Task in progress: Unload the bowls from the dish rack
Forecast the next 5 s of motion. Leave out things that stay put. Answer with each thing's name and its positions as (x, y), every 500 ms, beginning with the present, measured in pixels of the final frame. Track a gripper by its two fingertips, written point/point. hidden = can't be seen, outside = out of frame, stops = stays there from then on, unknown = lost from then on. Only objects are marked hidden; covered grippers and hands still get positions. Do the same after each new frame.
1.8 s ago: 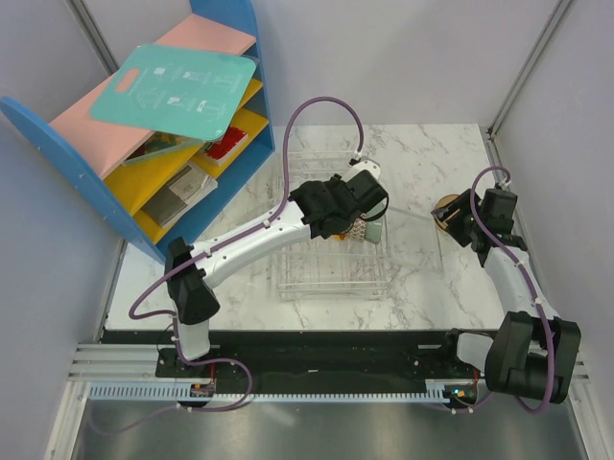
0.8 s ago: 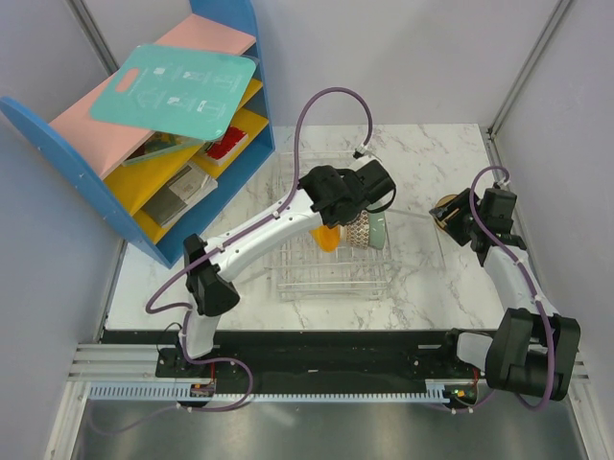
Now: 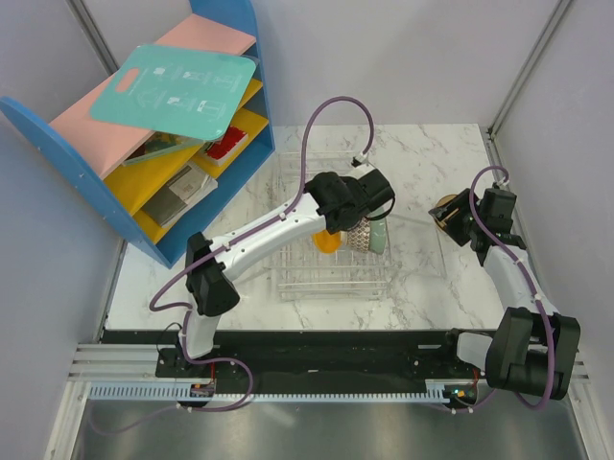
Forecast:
orange bowl: (327, 233) (321, 206) (321, 184) (361, 162) (378, 163) (371, 174) (375, 168) (410, 175) (452, 190) (461, 201) (457, 209)
robot's left gripper: (317, 211)/(317, 211) (304, 186)/(305, 186) (301, 164)/(301, 165) (353, 148)/(353, 148) (359, 157)/(359, 157) (355, 162)/(355, 162) (347, 158)/(352, 160) (336, 164)/(358, 168) (273, 180)/(296, 182) (269, 188)/(292, 190) (271, 189)/(293, 192)
robot's right gripper: (432, 211)/(444, 226) (431, 208)/(444, 224) (430, 201)/(443, 218) (422, 160)/(435, 177) (389, 163)/(404, 177) (384, 169)/(390, 174) (383, 174)/(383, 174) (407, 176)/(407, 176) (466, 201)/(466, 201) (477, 218)/(477, 218) (471, 220)/(473, 223)

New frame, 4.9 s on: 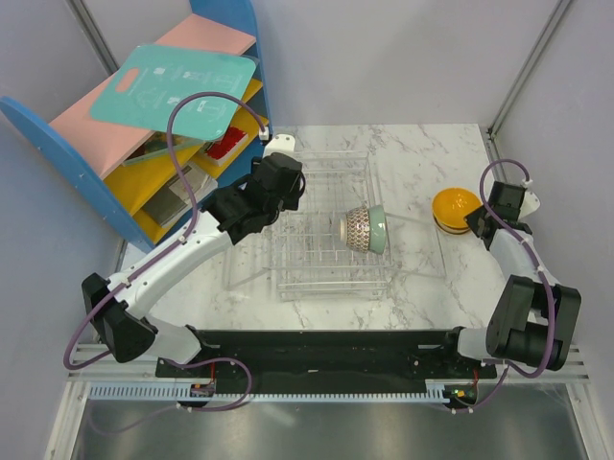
robot's left gripper: (270, 188)/(292, 191) (276, 193)/(298, 196) (304, 180)/(328, 187) (346, 204)/(367, 217) (355, 213)/(375, 228) (351, 218)/(370, 231) (352, 216)/(361, 221) (348, 215)/(355, 220) (340, 211)/(350, 218) (329, 208)/(343, 219) (326, 198)/(345, 211)
robot's right gripper: (472, 221)/(472, 221) (465, 214)/(480, 232) (468, 199)/(483, 222) (455, 213)/(470, 235) (450, 216)/(466, 238) (447, 217)/(462, 238) (446, 217)/(461, 238) (444, 217)/(459, 238) stops

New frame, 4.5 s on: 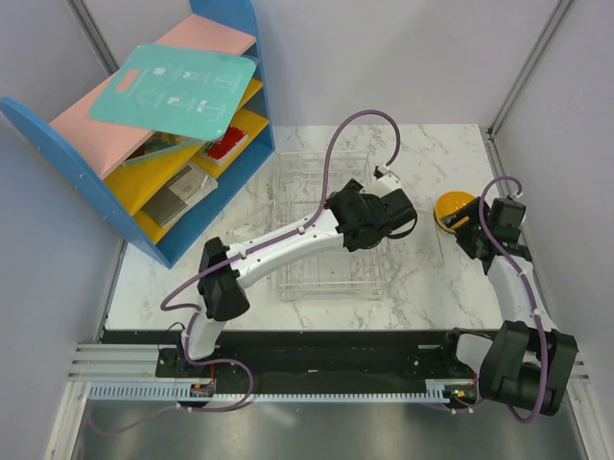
brown patterned bowl: hidden hidden (340, 218) (338, 219) (337, 219) (334, 203) (334, 184) (350, 159) (347, 170) (338, 168) (336, 170)
robot's left gripper: (328, 208)/(343, 219) (323, 196)/(342, 208) (313, 192)/(332, 203) (321, 203)/(330, 207) (323, 201)/(324, 201) (316, 183)/(316, 183) (306, 162)/(306, 162) (331, 145)/(331, 145) (326, 155)/(326, 155) (316, 153)/(317, 153) (313, 158)/(313, 158)
robot's right gripper: (443, 218)/(458, 239) (441, 219)/(456, 240) (441, 219)/(456, 240) (440, 220)/(454, 241) (439, 220)/(453, 241) (437, 219)/(451, 239) (434, 193)/(446, 212) (402, 134)/(416, 148) (358, 149)/(373, 159) (345, 163)/(361, 173) (342, 172)/(344, 173)

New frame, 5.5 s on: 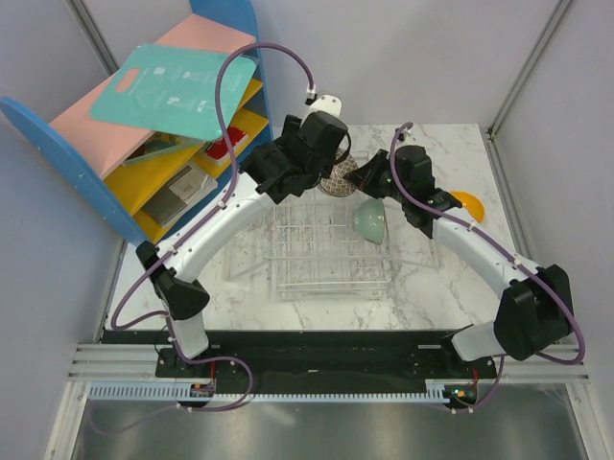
brown patterned bowl: (338, 175) (449, 157) (460, 185) (457, 203) stops
robot's left gripper: (292, 151)/(320, 158) (265, 161)/(295, 165) (268, 170)/(296, 175) (267, 173)/(295, 178) (271, 175)/(297, 180) (281, 175)/(309, 181) (347, 182)/(373, 196) (369, 194)/(393, 212) (367, 213)/(386, 231) (367, 212)/(373, 217) (365, 214)/(371, 219)
robot's right gripper: (349, 176)/(349, 176) (464, 169)/(464, 169) (480, 202)/(480, 202) (472, 217)/(473, 218) (469, 209)/(482, 224) (473, 206)/(492, 229) (465, 188)/(481, 212) (450, 201)/(465, 224) (446, 201)/(461, 223) stops

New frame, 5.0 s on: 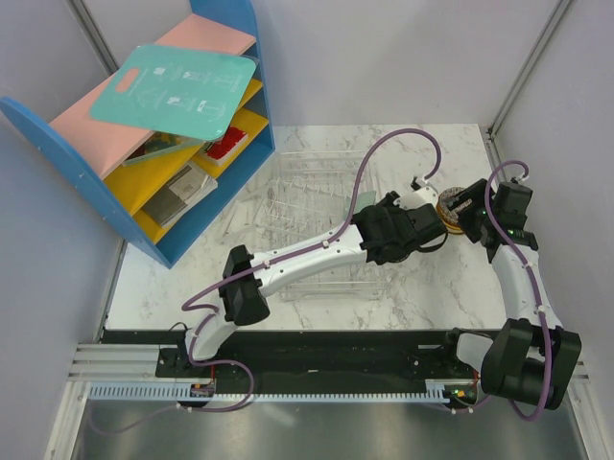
pale green bowl: (364, 213) (364, 214) (364, 214) hidden (362, 226) (359, 225) (359, 225) (359, 225) (361, 228) (359, 217) (350, 204)
robot's left gripper: (365, 214)/(371, 219) (369, 211)/(373, 215) (367, 207)/(369, 209) (363, 196)/(363, 196) (331, 193)/(345, 202) (320, 206)/(334, 212) (327, 213)/(342, 219) (331, 227)/(340, 230) (339, 220)/(339, 220) (338, 207)/(338, 207) (329, 194)/(329, 194)
robot's right gripper: (444, 200)/(459, 221) (427, 204)/(438, 222) (424, 207)/(435, 225) (424, 207)/(435, 225) (424, 207)/(435, 225) (423, 207)/(435, 225) (423, 208)/(435, 226) (423, 208)/(435, 226) (423, 208)/(435, 226) (422, 200)/(432, 218) (394, 181)/(406, 194)

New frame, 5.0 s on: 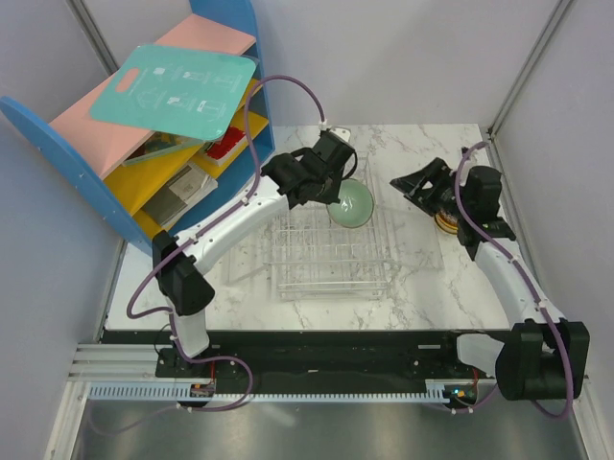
pale green bowl: (350, 203) (348, 192) (350, 192) (364, 194) (448, 172) (466, 190) (462, 198) (460, 201) (460, 201) hidden (465, 201)
robot's left gripper: (329, 194)/(329, 194) (328, 183)/(328, 183) (329, 183)/(329, 183) (314, 179)/(333, 182) (288, 188)/(307, 190) (286, 193)/(305, 196) (286, 195)/(304, 197) (286, 195)/(304, 197) (281, 195)/(301, 198) (264, 215)/(285, 217) (262, 229)/(279, 230)
robot's right gripper: (394, 181)/(406, 194) (366, 191)/(380, 201) (361, 197)/(364, 199) (375, 201)/(375, 201) (463, 185)/(463, 185) (483, 206)/(483, 206) (477, 210)/(480, 213) (468, 199)/(485, 218) (480, 195)/(498, 220) (420, 198)/(439, 218) (394, 225)/(414, 240)

